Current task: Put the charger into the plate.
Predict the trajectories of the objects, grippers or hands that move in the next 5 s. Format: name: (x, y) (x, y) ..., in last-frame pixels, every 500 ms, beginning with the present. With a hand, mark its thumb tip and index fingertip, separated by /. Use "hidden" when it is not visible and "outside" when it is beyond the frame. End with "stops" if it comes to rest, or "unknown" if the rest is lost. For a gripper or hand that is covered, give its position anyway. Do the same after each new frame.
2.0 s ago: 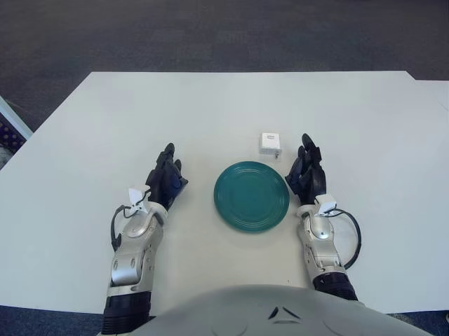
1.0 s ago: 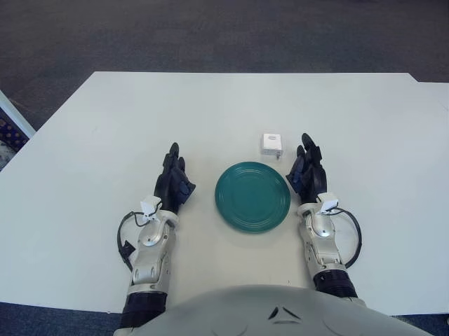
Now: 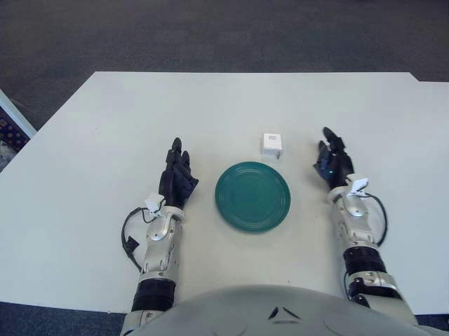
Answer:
left robot hand: (177, 164)/(177, 139) (185, 163)/(184, 137) stops
right robot hand: (323, 147)/(326, 128) (326, 144)/(328, 125) (356, 93)/(363, 77) (316, 78)/(321, 49) (286, 102)/(286, 73) (274, 120)/(272, 93) (269, 125)/(267, 101) (269, 132)/(267, 108) (267, 136)/(264, 111) (263, 140)/(257, 115) (267, 141)/(258, 117)

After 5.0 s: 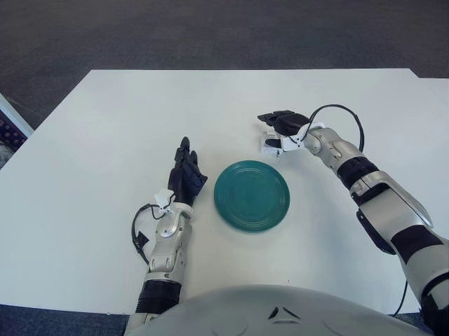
right robot hand: (267, 141)/(258, 117) (266, 141)/(257, 117) (265, 147)/(258, 123) (265, 149)/(258, 126) (264, 150)/(257, 126) (264, 149)/(258, 126) (266, 147)/(261, 123) (267, 147)/(262, 122) stops

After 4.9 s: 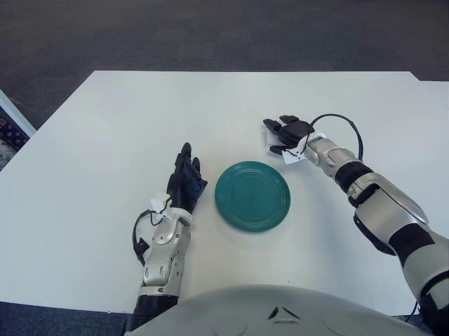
right robot hand: (270, 148)/(264, 121) (270, 148)/(264, 121) (269, 148)/(264, 121) (269, 147)/(265, 120) (268, 148)/(265, 120) (265, 150)/(264, 126) (265, 151)/(265, 126) (266, 151)/(266, 127) (266, 152)/(266, 127) (266, 153)/(266, 128) (267, 156)/(265, 131)

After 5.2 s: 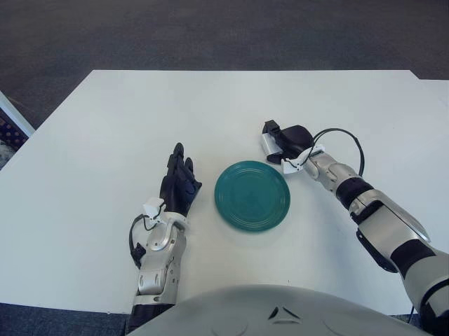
white charger: (274, 145) (279, 144) (276, 142) (274, 139) (272, 137) (267, 138) (259, 151) (255, 174) (256, 184) (257, 189) (254, 194)
right robot hand: (268, 158)/(265, 133) (274, 159)/(268, 133) (272, 158)/(264, 131) (271, 156)/(261, 128) (269, 154)/(259, 126) (265, 156)/(252, 126) (261, 170)/(243, 139) (262, 191)/(236, 165) (267, 199)/(236, 176) (269, 204)/(238, 183) (264, 211)/(234, 186)

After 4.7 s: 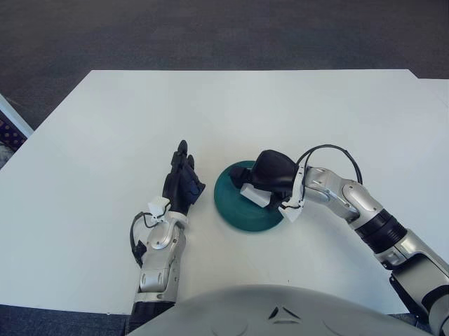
white charger: (257, 192) (250, 197) (245, 200) (246, 196) stops
left robot hand: (184, 161)/(184, 141) (178, 162)/(178, 142) (173, 163)/(173, 143) (175, 165)/(175, 144) (175, 165)/(177, 143) (179, 163)/(180, 143) (188, 166)/(186, 142) (191, 171)/(189, 142) (188, 173)/(187, 144) (186, 175)/(186, 147) (181, 176)/(182, 147)
right robot hand: (269, 207)/(239, 186) (259, 215)/(230, 186) (251, 220)/(220, 185) (253, 220)/(210, 177) (252, 217)/(210, 172) (253, 171)/(221, 128) (278, 123)/(269, 89) (294, 120)/(294, 92) (294, 134)/(292, 106) (293, 148)/(290, 121) (295, 152)/(291, 126)

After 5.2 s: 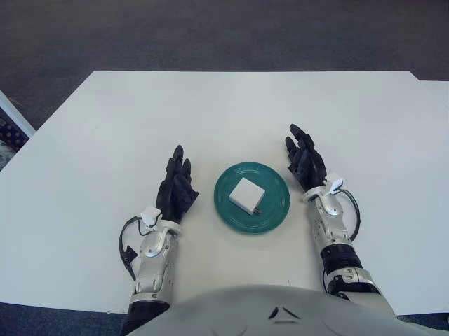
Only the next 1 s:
left robot hand: (178, 175)/(180, 146) (176, 171)/(175, 141) (180, 162)/(178, 134)
right robot hand: (295, 152)/(292, 125) (298, 150)/(296, 125) (305, 148)/(304, 124)

